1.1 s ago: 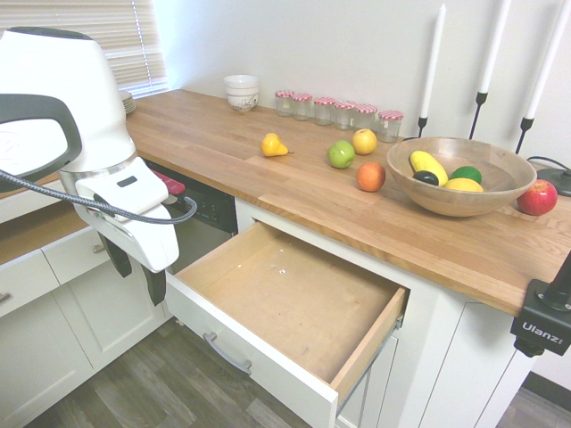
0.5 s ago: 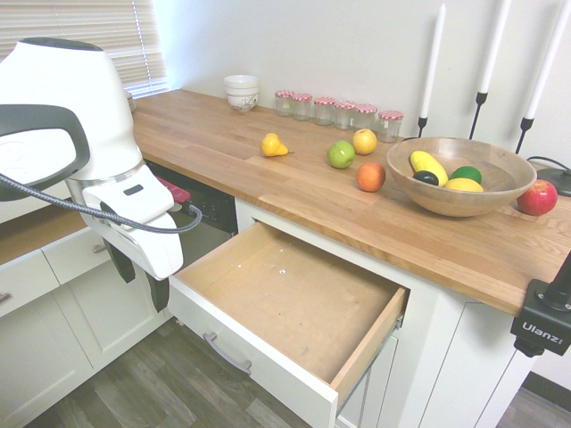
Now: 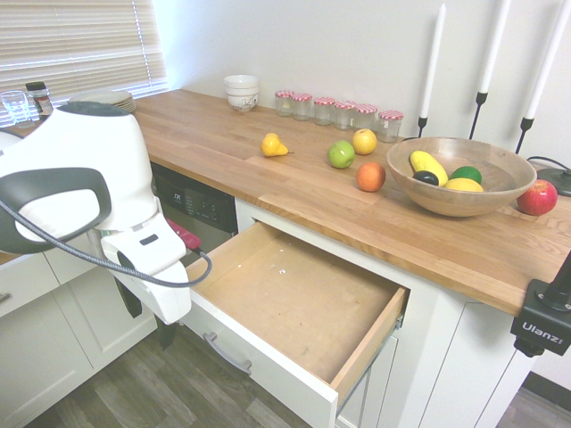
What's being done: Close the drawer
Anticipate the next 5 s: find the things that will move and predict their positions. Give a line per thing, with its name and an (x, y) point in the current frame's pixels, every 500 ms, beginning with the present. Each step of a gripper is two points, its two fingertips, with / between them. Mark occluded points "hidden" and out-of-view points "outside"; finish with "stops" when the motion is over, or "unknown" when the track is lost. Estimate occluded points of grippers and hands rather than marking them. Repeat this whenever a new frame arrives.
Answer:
white-front wooden drawer: (284, 314) (284, 314) (284, 314) (284, 314) (284, 314) (284, 314) (285, 313) (290, 309) (294, 306) (304, 297) (314, 288)
gripper: (169, 344)/(142, 317) (188, 383)/(161, 354) (207, 390)/(179, 365) (216, 388)/(188, 363) (221, 384)/(193, 360) (230, 370)/(209, 353) (220, 370)/(215, 365) (221, 366)/(220, 366) (232, 354)/(232, 354) (257, 332)/(257, 332) (269, 315)/(269, 315)

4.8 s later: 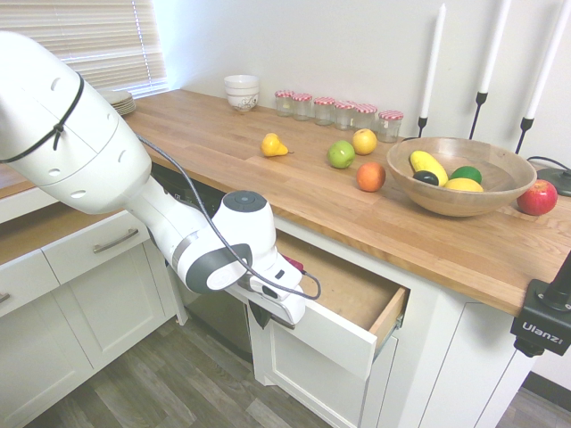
white-front wooden drawer: (311, 291) (318, 284) (324, 278) (327, 275) stops
gripper: (265, 322)/(265, 322) (276, 306)/(276, 306) (289, 298)/(289, 298) (298, 290)/(298, 290) (301, 284)/(301, 284) (303, 287)/(303, 287) (304, 288)/(304, 288) (304, 289)/(304, 289) (289, 306)/(283, 302) (259, 315)/(243, 303) (237, 335)/(207, 313)

